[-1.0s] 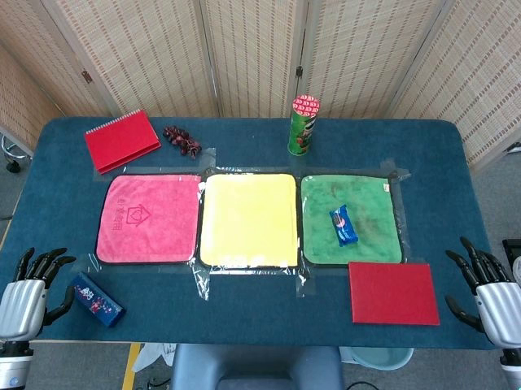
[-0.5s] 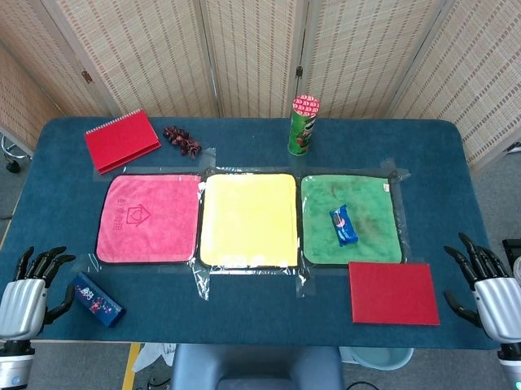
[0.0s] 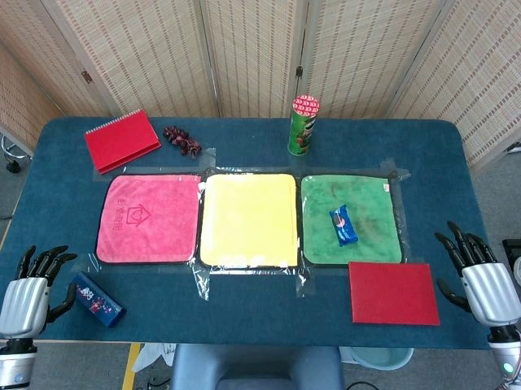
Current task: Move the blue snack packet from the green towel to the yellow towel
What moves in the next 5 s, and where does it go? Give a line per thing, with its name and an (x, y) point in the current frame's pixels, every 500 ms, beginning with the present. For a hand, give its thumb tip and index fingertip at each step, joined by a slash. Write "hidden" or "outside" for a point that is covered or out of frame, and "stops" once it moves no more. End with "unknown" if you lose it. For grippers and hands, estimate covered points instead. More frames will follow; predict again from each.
blue snack packet: (344, 225) (344, 225) (344, 225) (344, 225) (344, 225) (336, 225) (309, 219) (299, 209) (299, 209) (299, 209) (294, 212)
left robot hand: (73, 284)/(77, 255) (75, 285)/(78, 256) (72, 286)/(75, 259) (71, 287)/(74, 259) (68, 288)/(72, 260) (67, 289)/(72, 261) (66, 289)/(70, 262) stops
right robot hand: (438, 280)/(435, 233) (405, 252)/(396, 207) (385, 236)/(371, 188) (363, 226)/(346, 180) (358, 224)/(342, 179) (342, 226)/(325, 182) (312, 226)/(292, 184) (307, 224)/(284, 182) (316, 229)/(298, 184) (314, 232)/(300, 186) (301, 237)/(291, 191)

